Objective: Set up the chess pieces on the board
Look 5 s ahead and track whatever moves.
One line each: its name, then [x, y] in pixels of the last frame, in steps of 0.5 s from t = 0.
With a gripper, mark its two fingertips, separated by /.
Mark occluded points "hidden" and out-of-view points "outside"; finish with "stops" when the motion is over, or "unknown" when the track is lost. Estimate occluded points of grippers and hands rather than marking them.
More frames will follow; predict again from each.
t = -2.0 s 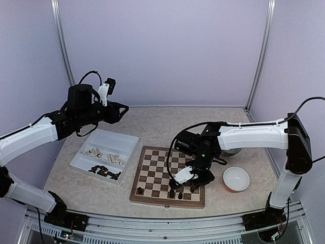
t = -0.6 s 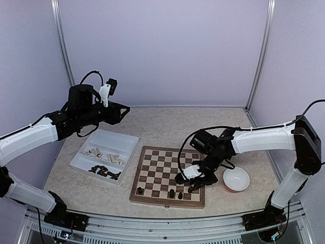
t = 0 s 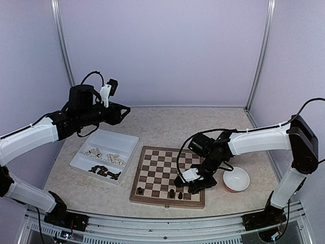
robot's right gripper: [193, 193]/[190, 188] [192, 197]/[189, 192] [192, 196]/[189, 191] [193, 195]/[190, 190] [191, 196]/[189, 192] [189, 198]/[187, 194] [193, 195]/[190, 189] [192, 195]/[190, 191] [191, 198]/[189, 193] stops

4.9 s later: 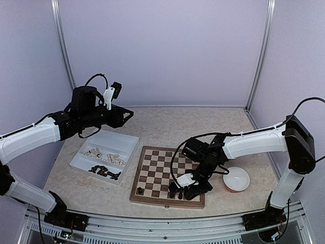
dark chess pawn: [95, 169] [95, 169] [95, 169] [95, 169] [95, 169] [93, 168] [91, 165] [101, 151] [129, 138] [157, 126] [169, 123]
robot's left gripper: [126, 111]/[133, 114] [122, 123]/[131, 124] [94, 161]/[102, 160] [88, 166]/[96, 166] [91, 166]/[96, 166] [89, 168]/[94, 169] [91, 164]/[93, 164] [95, 156]/[97, 156] [129, 140]/[131, 140] [157, 123]/[158, 121] [169, 119]/[170, 118]
robot's right gripper: [189, 199]/[186, 194] [203, 180]/[199, 170] [207, 139]/[210, 121] [204, 142]/[204, 131] [203, 146]/[202, 135] [202, 148]/[201, 138] [201, 150]/[200, 140] [199, 151]/[198, 141] [195, 138]/[195, 130] [187, 128]/[186, 125] [184, 120]/[179, 125]

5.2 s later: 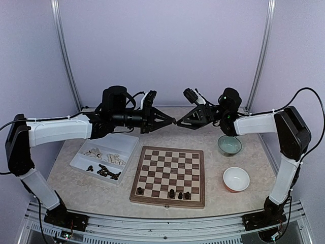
dark chess pawn: [174, 121] [176, 122] [177, 122] [178, 124] [180, 120] hidden hidden hidden hidden [195, 179] [195, 179]
robot's left gripper: [171, 122]/[172, 120] [174, 123]/[174, 122] [175, 123]/[175, 122] [175, 123]/[176, 122] [159, 125]/[163, 122] [127, 119]/[133, 119] [111, 127]/[117, 128] [111, 127]/[117, 128] [112, 127]/[118, 129] [114, 130]/[120, 131] [115, 131]/[121, 133]
robot's right gripper: [183, 120]/[178, 124] [182, 121]/[177, 126] [180, 123]/[177, 126] [179, 125]/[178, 125] [178, 120]/[177, 120] [193, 142]/[193, 141] [203, 169]/[203, 167] [201, 177]/[200, 172] [199, 183]/[197, 175] [195, 181]/[194, 175] [195, 181]/[193, 174]

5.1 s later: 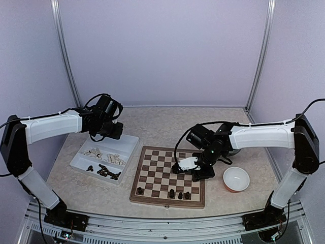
dark chess pawn: [194, 179] [196, 181] [196, 186] [196, 188] stops
robot's left gripper: [115, 131]/[121, 133] [116, 132]/[122, 134] [116, 134]/[122, 136] [117, 135]/[123, 137] [117, 136]/[123, 137] [117, 136]/[123, 138] [117, 137]/[123, 139] [118, 138]/[124, 140] [119, 144]/[126, 146] [101, 163]/[109, 164] [97, 168]/[104, 168]
robot's right gripper: [195, 180]/[193, 173] [195, 183]/[194, 178] [195, 187]/[194, 183] [195, 191]/[193, 187] [197, 191]/[195, 185] [197, 190]/[195, 186] [196, 192]/[194, 188] [195, 194]/[193, 188] [201, 146]/[200, 136] [209, 123]/[214, 112] [208, 126]/[210, 116]

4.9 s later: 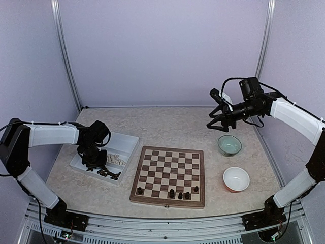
tall dark chess piece: [103, 168] [103, 168] [101, 156] [125, 139] [141, 136] [158, 133] [167, 131] [167, 132] [148, 122] [122, 123] [115, 126]
dark chess pawn: [101, 172] [103, 171] [102, 158] [125, 140] [143, 136] [160, 132] [169, 130] [170, 130] [172, 128] hidden hidden
robot's left gripper: [97, 167]/[104, 167] [102, 170]/[106, 170] [102, 156]/[104, 156] [125, 140]/[127, 139] [151, 136]/[152, 135] [164, 131]/[165, 131] [167, 131]/[169, 131] [168, 132]/[169, 132] [151, 125]/[153, 125] [121, 123]/[122, 123] [114, 126]/[116, 126]
robot's right gripper: [208, 126]/[210, 116] [207, 128]/[208, 119] [204, 131]/[205, 122] [179, 143]/[178, 129] [176, 127]/[174, 121] [176, 128]/[171, 132] [175, 128]/[170, 132] [173, 130]/[172, 131] [169, 120]/[169, 120] [191, 158]/[191, 156] [194, 165]/[194, 163]

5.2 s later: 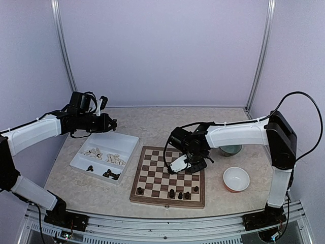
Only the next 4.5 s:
tall dark chess piece: [115, 125] [115, 125] [116, 126] [116, 126] [116, 127] [117, 127] [117, 127] [117, 127] [117, 127] [128, 137]
dark chess pawn: hidden hidden [191, 166] [191, 166] [191, 166] [191, 167] [189, 176] [188, 185] [188, 188] [188, 189]
robot's left gripper: [114, 125]/[116, 125] [114, 125]/[116, 125] [115, 126]/[117, 126] [116, 127]/[117, 126] [116, 127]/[118, 127] [116, 127]/[118, 127] [116, 128]/[118, 127] [116, 128]/[118, 127] [116, 128]/[118, 128] [125, 135]/[126, 135]
robot's right gripper: [194, 167]/[192, 163] [190, 171]/[187, 162] [189, 157]/[189, 148] [190, 164]/[190, 157] [191, 166]/[191, 160] [191, 166]/[191, 164] [188, 178]/[188, 176] [189, 186]/[188, 184] [189, 189]/[188, 186] [186, 180]/[184, 173]

